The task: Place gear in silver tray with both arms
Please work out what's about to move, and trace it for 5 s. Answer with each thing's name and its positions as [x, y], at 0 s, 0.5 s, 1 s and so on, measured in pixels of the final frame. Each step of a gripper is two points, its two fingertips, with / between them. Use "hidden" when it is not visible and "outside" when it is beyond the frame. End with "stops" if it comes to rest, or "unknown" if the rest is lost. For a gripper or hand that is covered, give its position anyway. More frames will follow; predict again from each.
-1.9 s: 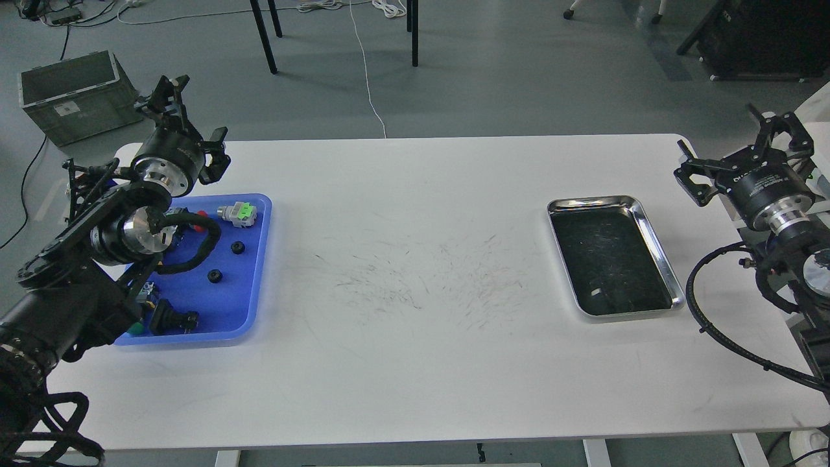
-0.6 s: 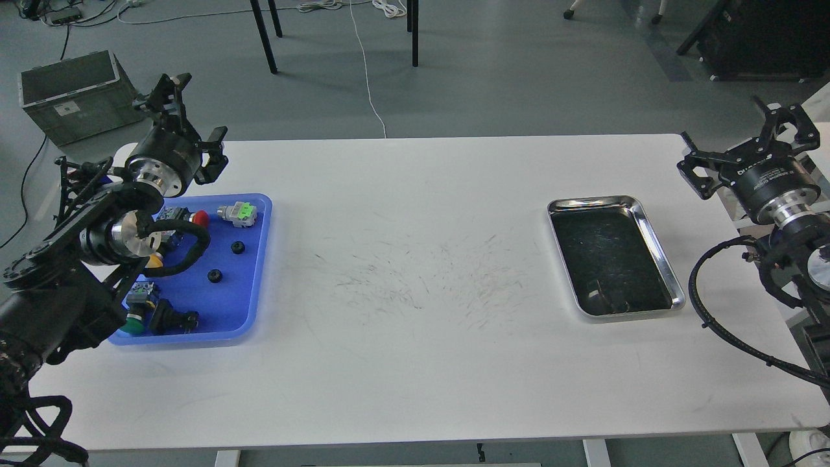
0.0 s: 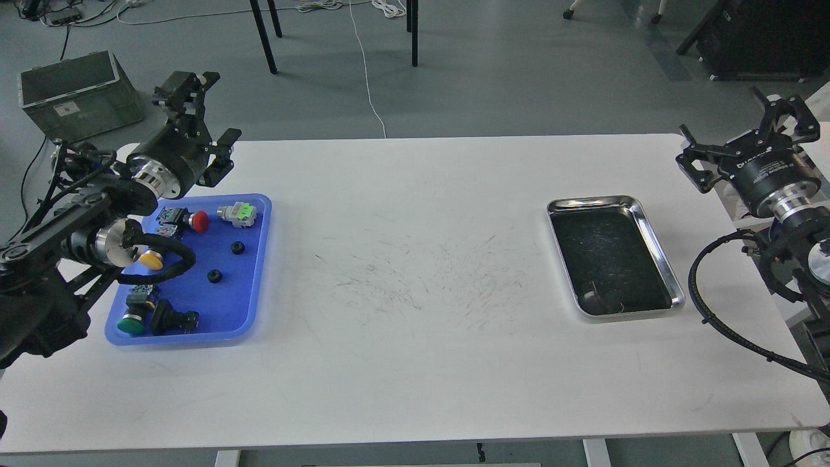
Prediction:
robot's left gripper: [214, 76]/[236, 127] [218, 116]/[214, 161] [239, 203]/[197, 203] [239, 213]/[193, 203] [249, 219]/[204, 205] [244, 229]/[202, 216] [246, 243]/[205, 228] [247, 249]/[210, 234] [249, 249]/[215, 236] [246, 247]/[217, 236] [250, 252]/[225, 242]

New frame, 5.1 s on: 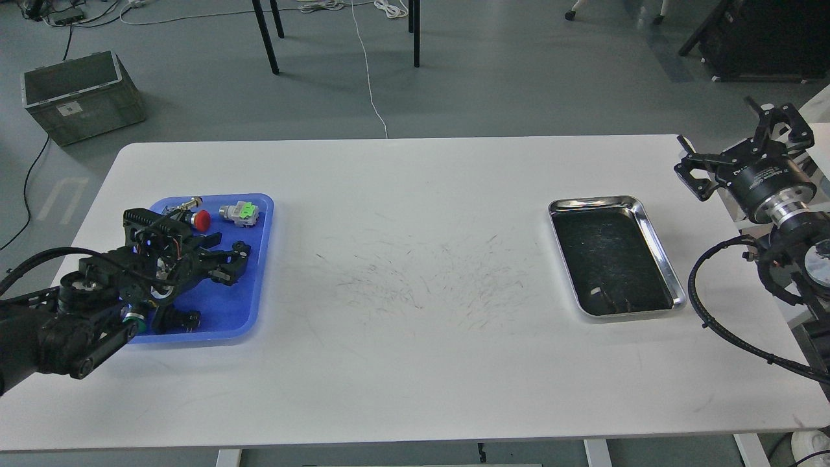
small black gear: [237, 246] [237, 246] [235, 215] [234, 183] [372, 155] [463, 204] [449, 253] [458, 277] stops
robot's left gripper: [251, 252]/[228, 242] [247, 250]/[238, 246] [236, 237]/[233, 236] [233, 182]/[230, 181] [382, 151]/[379, 149] [470, 200]/[467, 198] [454, 249]/[451, 248] [476, 276]/[454, 262] [492, 245]/[449, 229] [372, 39]/[357, 86] [201, 19]/[239, 73]
robot's right gripper: [749, 101]/[687, 137] [749, 101]/[687, 137] [749, 103]/[687, 138] [748, 101]/[686, 136] [761, 98]/[699, 135] [763, 95]/[700, 133] [762, 94]/[700, 132] [761, 94]/[699, 132] [761, 95]/[698, 133] [693, 57]/[643, 106] [557, 71]/[554, 129]

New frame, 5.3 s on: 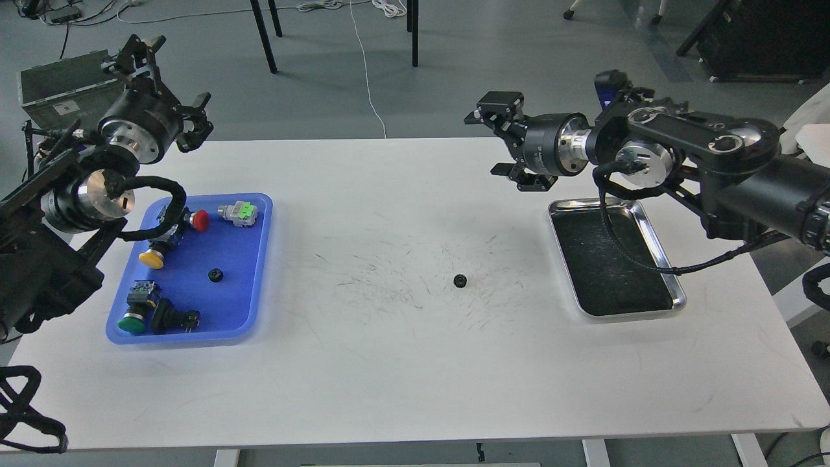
robot's left gripper: [160, 44]/[203, 94] [138, 41]/[183, 92] [133, 40]/[179, 91] [120, 42]/[167, 92] [128, 48]/[174, 98] stops
robot's right gripper: [458, 136]/[488, 177] [426, 246]/[477, 250] [428, 246]/[479, 249] [474, 265]/[524, 268] [449, 254]/[498, 258] [451, 278]/[498, 283] [437, 280]/[480, 285] [443, 274]/[479, 278] [453, 279]/[483, 280] [462, 283]/[482, 283] [475, 284]/[475, 284]

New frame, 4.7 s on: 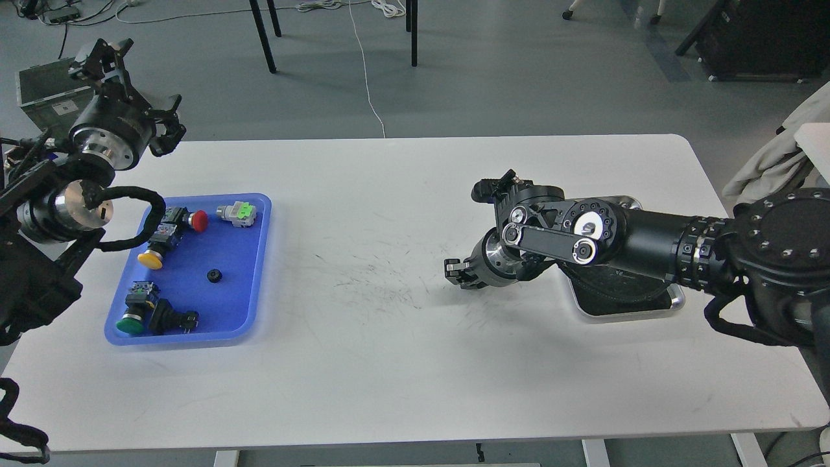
small black gear: [459, 280] [456, 252] [487, 177] [635, 170] [621, 219] [605, 232] stops
robot's left gripper: [131, 45]/[177, 95] [133, 48]/[178, 97] [139, 48]/[183, 98] [149, 46]/[193, 95] [148, 42]/[193, 92] [145, 42]/[191, 92] [145, 47]/[190, 96] [116, 58]/[162, 106] [214, 49]/[223, 104] [246, 225]/[207, 219] [222, 279]/[186, 264]
robot's right gripper: [470, 283]/[476, 283] [471, 258]/[471, 258] [491, 167]/[492, 166] [644, 174]/[644, 174] [623, 216]/[624, 216] [602, 224]/[620, 228] [585, 184]/[618, 196] [634, 39]/[618, 91] [739, 76]/[676, 116] [740, 104]/[677, 142] [735, 107]/[673, 144]

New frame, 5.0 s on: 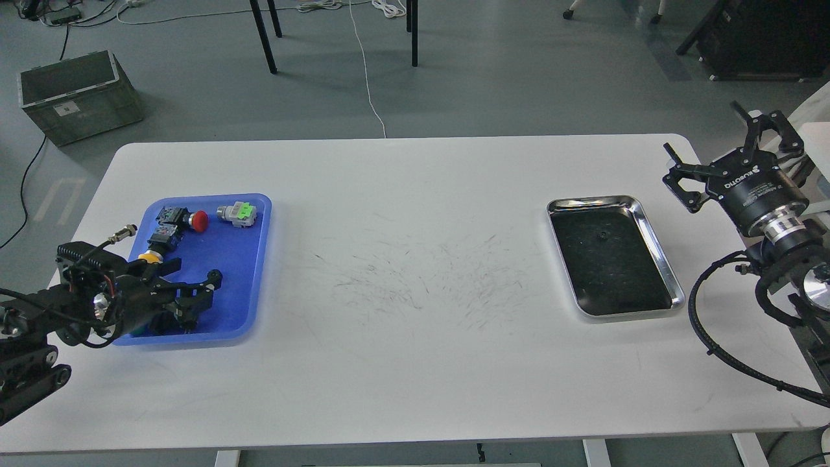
small black gear: [214, 275] [214, 275] [214, 275] [249, 204] [429, 197] [487, 257] [479, 272] [473, 287] [471, 297] stops
robot's left gripper: [222, 278]/[185, 263] [223, 277]/[204, 269] [216, 276]/[213, 275] [236, 164]/[233, 162] [430, 193]/[427, 191] [494, 258]/[491, 255] [483, 271]/[480, 269] [480, 289]/[472, 283] [490, 307]/[459, 286] [477, 153]/[438, 165] [256, 36]/[278, 91]
robot's right gripper: [736, 107]/[674, 144] [734, 108]/[672, 145] [734, 108]/[672, 146] [736, 101]/[674, 139] [742, 99]/[680, 138] [750, 95]/[687, 134] [755, 94]/[692, 133] [754, 96]/[691, 135] [751, 98]/[688, 137] [722, 87]/[664, 130] [625, 72]/[593, 130]

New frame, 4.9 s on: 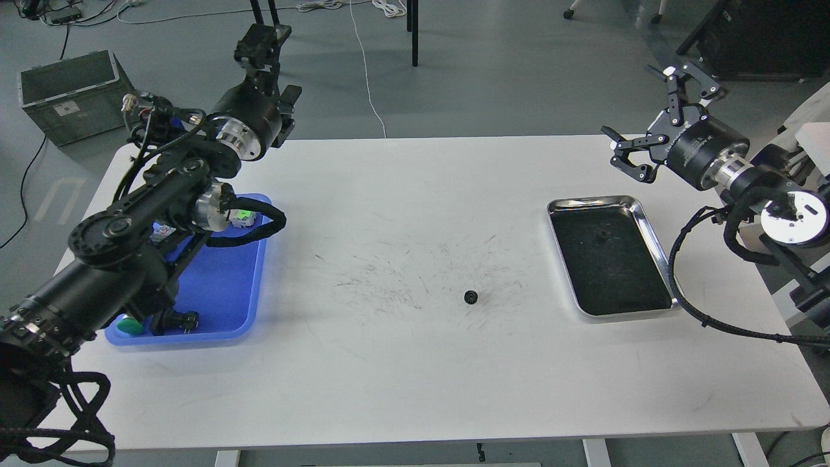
small black gear: [471, 297] [471, 297] [471, 297] [471, 297] [471, 297] [471, 297] [471, 297] [471, 297] [470, 296] [468, 289] [453, 240]
robot's left gripper: [272, 32]/[290, 87] [175, 94]/[216, 138] [158, 88]/[202, 131] [139, 91]/[184, 133] stops
robot's right gripper: [641, 71]/[603, 127] [480, 114]/[503, 162] [424, 241]/[476, 241] [460, 270]/[512, 265] [467, 285]/[516, 283] [435, 276]/[483, 282] [438, 293]/[486, 297] [448, 294]/[493, 299] [461, 294]/[486, 296] [475, 291]/[476, 291] [462, 243]/[463, 243]

